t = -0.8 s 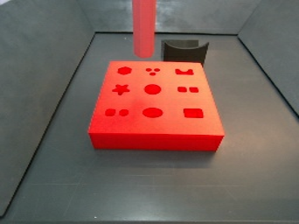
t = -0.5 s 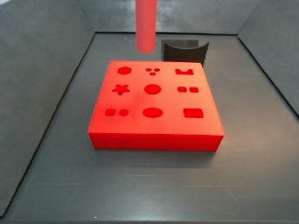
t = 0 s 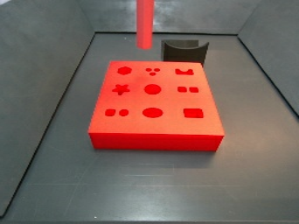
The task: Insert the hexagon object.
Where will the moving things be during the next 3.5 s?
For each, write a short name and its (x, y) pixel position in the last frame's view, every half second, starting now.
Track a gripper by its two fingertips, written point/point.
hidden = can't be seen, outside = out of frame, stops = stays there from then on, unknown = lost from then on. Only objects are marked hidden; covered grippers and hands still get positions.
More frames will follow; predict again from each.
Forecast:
red hexagonal peg: (145, 13) (131, 27) (127, 31) (123, 35) (119, 39) (118, 41) (117, 44) (116, 46)
robot gripper: outside outside outside outside (108, 23)/(128, 19) (107, 25)/(127, 21) (106, 28)/(125, 24) (105, 30)/(124, 26)

